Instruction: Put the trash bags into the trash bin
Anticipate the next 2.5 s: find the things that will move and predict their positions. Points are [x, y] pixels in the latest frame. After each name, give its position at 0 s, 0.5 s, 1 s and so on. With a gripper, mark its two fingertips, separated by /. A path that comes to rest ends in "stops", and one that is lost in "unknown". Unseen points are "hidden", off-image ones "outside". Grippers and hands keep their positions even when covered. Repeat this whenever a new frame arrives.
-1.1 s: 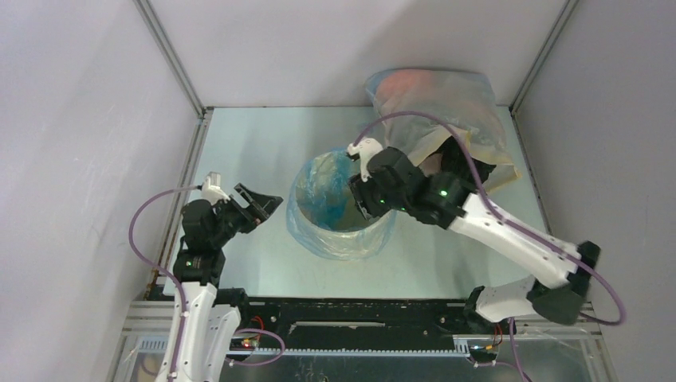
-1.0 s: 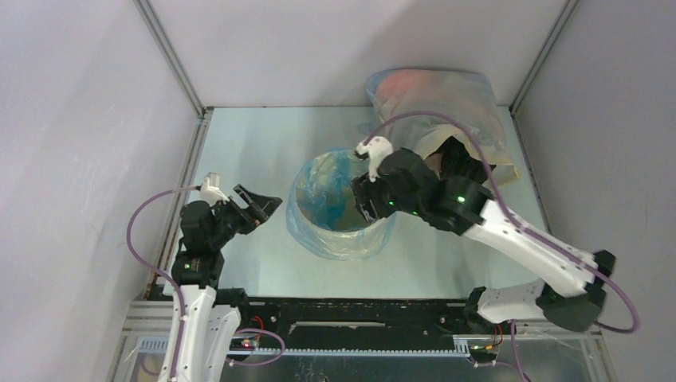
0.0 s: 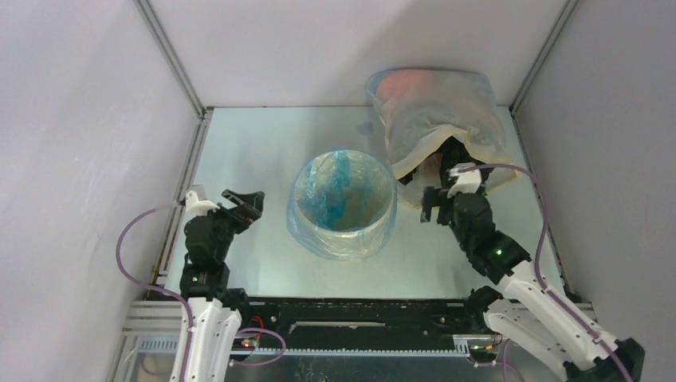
robot's left gripper: [242, 206]/[260, 193] [220, 204]/[240, 187] [211, 194]/[237, 181] [214, 189]/[242, 180] stops
robot's right gripper: [424, 199]/[456, 196] [436, 192]/[466, 191] [447, 187]/[477, 188] [453, 182]/[483, 186] stops

